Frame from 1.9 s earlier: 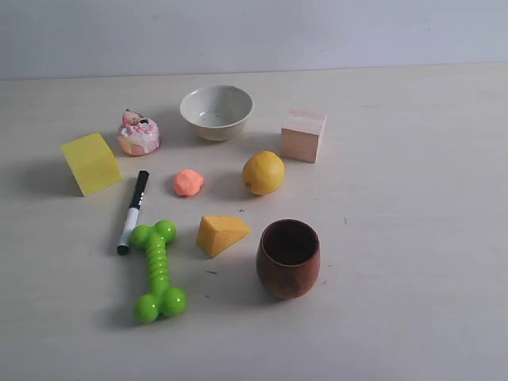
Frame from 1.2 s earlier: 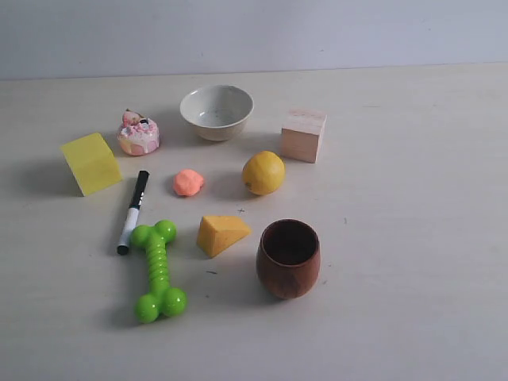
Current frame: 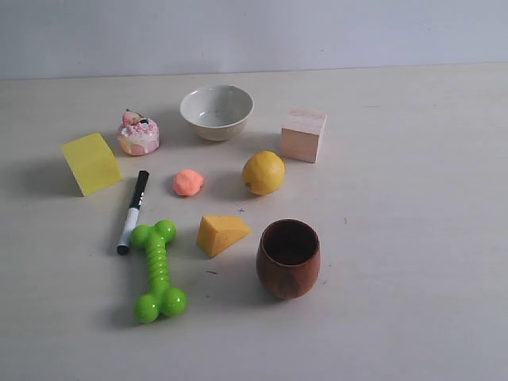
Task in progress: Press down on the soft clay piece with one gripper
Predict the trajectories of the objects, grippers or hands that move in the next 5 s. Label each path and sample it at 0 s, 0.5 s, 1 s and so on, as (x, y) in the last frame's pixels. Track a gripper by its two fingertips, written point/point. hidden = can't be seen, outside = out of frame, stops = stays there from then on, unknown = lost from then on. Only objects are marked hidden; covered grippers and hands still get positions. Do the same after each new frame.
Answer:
robot's right gripper: outside outside outside outside outside (361, 11)/(362, 11) (268, 61)/(269, 61) (227, 63)/(227, 63) (229, 121)/(229, 121) (221, 112)/(221, 112) (213, 102)/(214, 102)

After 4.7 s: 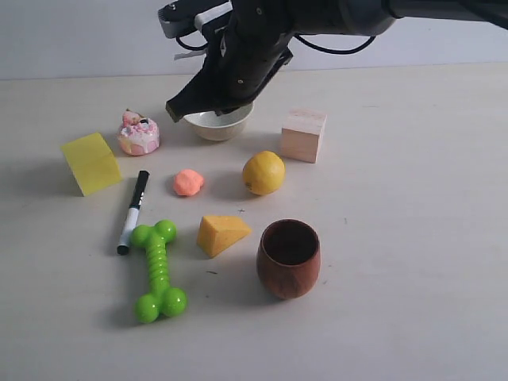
robot's right gripper: (219, 110)/(220, 110) (203, 95)/(203, 95) (192, 105)/(192, 105) (190, 110)/(190, 109) (186, 142)/(186, 142) (192, 164)/(192, 163) (192, 167)/(193, 167) (189, 168)/(190, 168) (189, 170)/(189, 170) (190, 175)/(191, 175) (192, 178)/(192, 178)

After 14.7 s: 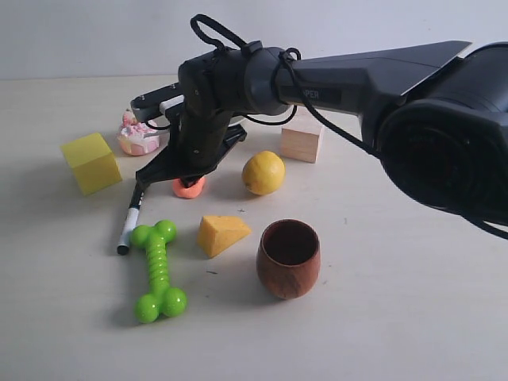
robot's right gripper: (188, 182)/(188, 182) (183, 185)/(193, 180) (178, 180)/(188, 175) (183, 178)/(184, 177) (183, 164)/(185, 164) (193, 117)/(195, 117) (202, 62)/(205, 62) (258, 32)/(260, 32) (299, 1)/(302, 1) outside outside

